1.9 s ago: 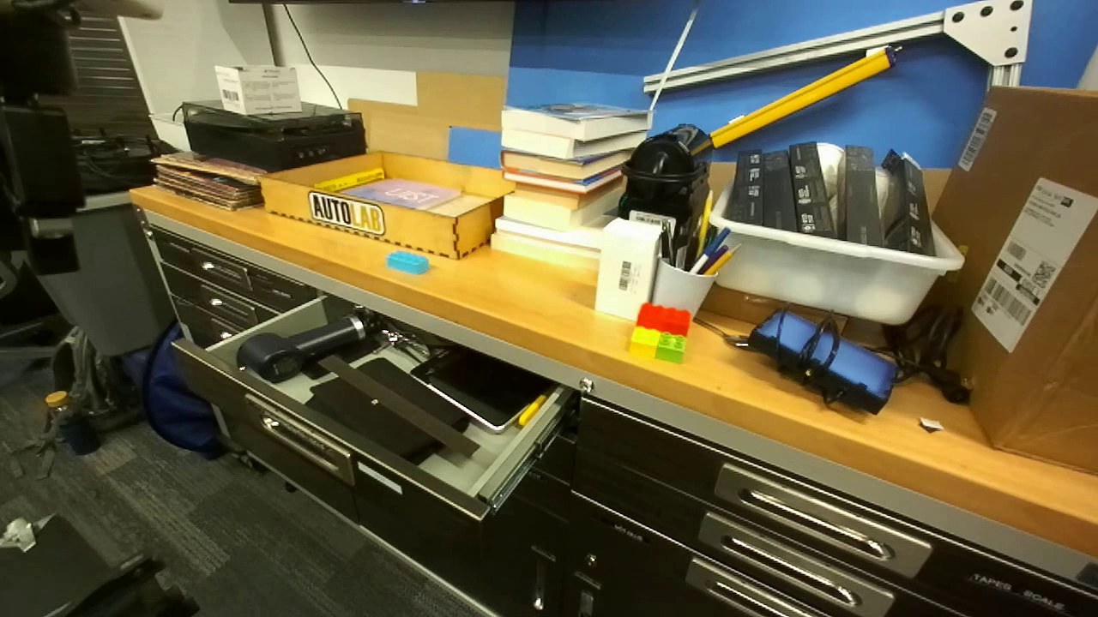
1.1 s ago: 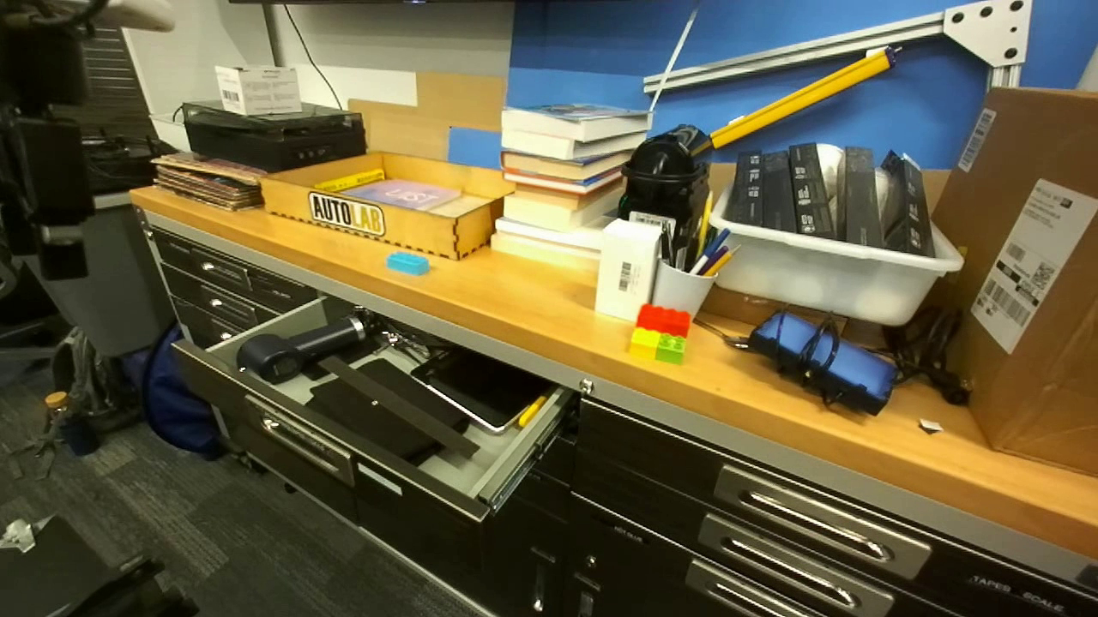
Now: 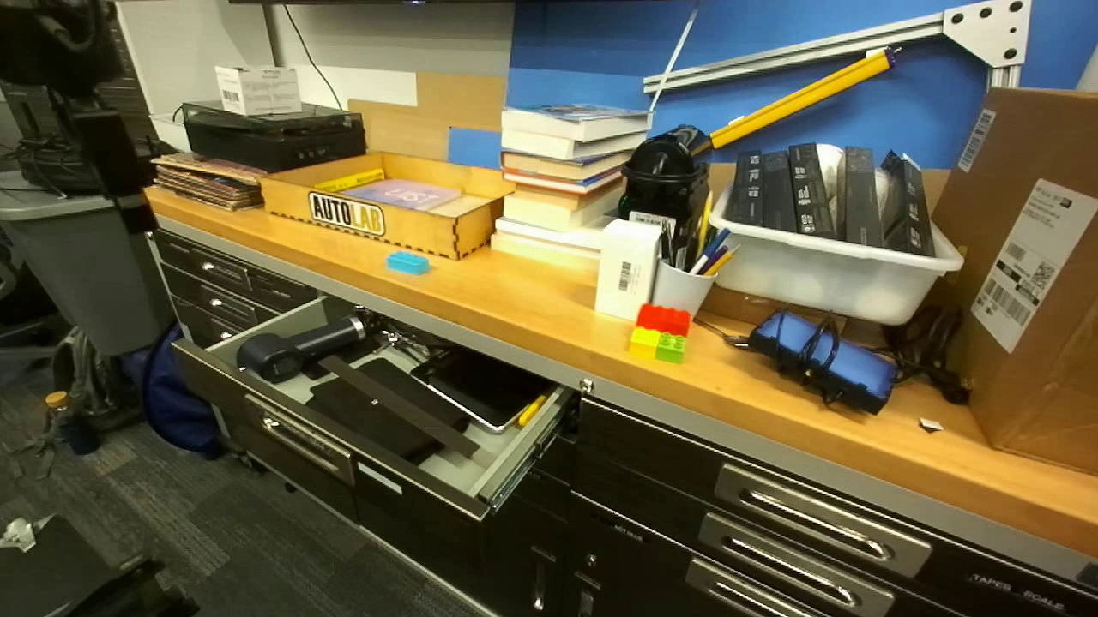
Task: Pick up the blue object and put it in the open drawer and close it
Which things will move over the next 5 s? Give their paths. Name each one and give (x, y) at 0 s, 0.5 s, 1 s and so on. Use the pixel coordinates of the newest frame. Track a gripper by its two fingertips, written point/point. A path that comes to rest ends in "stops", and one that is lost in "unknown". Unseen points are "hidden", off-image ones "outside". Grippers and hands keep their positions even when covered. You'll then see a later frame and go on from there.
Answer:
gripper: (147, 229)/(123, 199) (212, 215)/(176, 196) (288, 203)/(251, 197) (353, 199)/(322, 193) (365, 205)/(340, 198) (397, 227)/(378, 223) (394, 252)/(374, 241) (420, 255)/(394, 246) (426, 257)/(395, 249) (415, 255)/(381, 246) (417, 253)/(383, 244)

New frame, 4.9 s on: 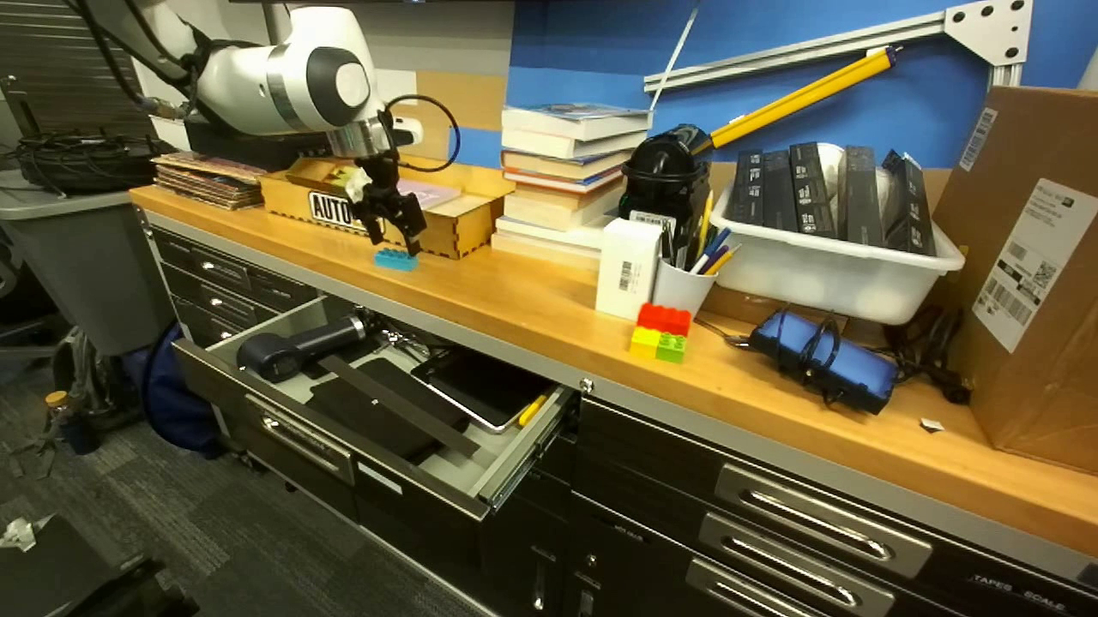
blue toy brick: (396, 260) (395, 260) (395, 260) (392, 260) (377, 275) (366, 309) (357, 348) (349, 388) stops
gripper: (415, 254)/(381, 244) (420, 256)/(385, 246) (417, 262)/(390, 255) (416, 262)/(390, 255) (400, 268)/(378, 261) (379, 331)/(365, 322) (351, 375)/(341, 363) (347, 375)/(336, 359) (315, 375)/(311, 361) (267, 425)/(264, 402) (255, 446)/(249, 418)

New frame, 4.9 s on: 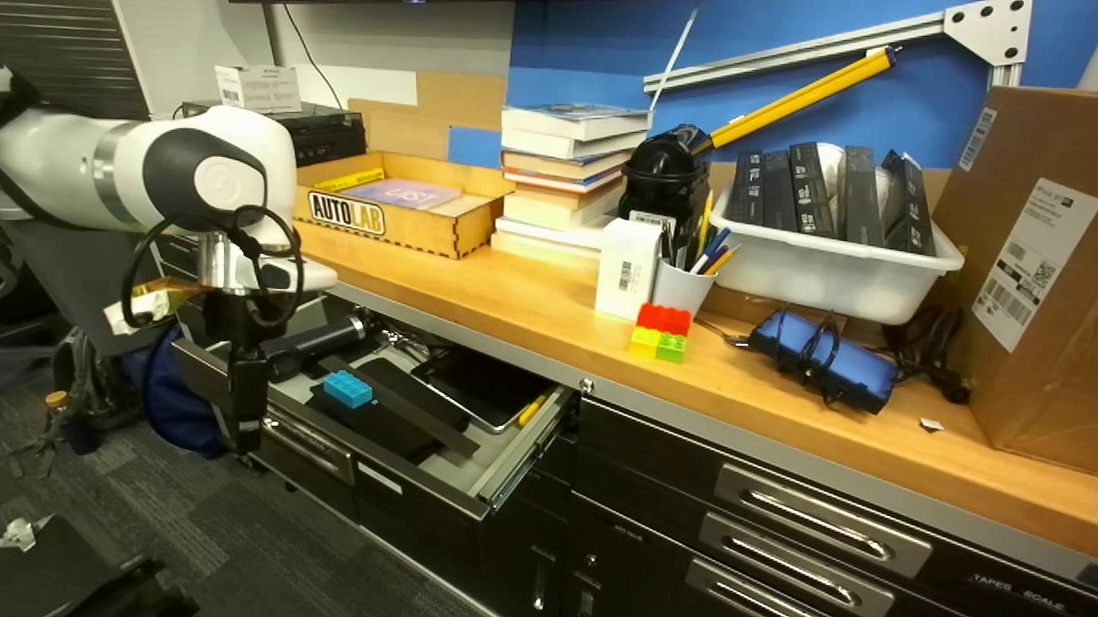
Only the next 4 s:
blue toy brick: (348, 389) (353, 386) (379, 368) hidden hidden hidden hidden hidden hidden
black metal drawer with silver handle: (374, 408) (379, 405) (403, 389) (421, 378) (439, 367) stops
gripper: (251, 448)/(246, 421) (276, 439)/(262, 416) (317, 412)/(295, 398) (361, 376)/(341, 368) (378, 352)/(364, 345) (380, 352)/(373, 340) (369, 339)/(361, 330) (328, 300)/(311, 288) (304, 248)/(278, 234)

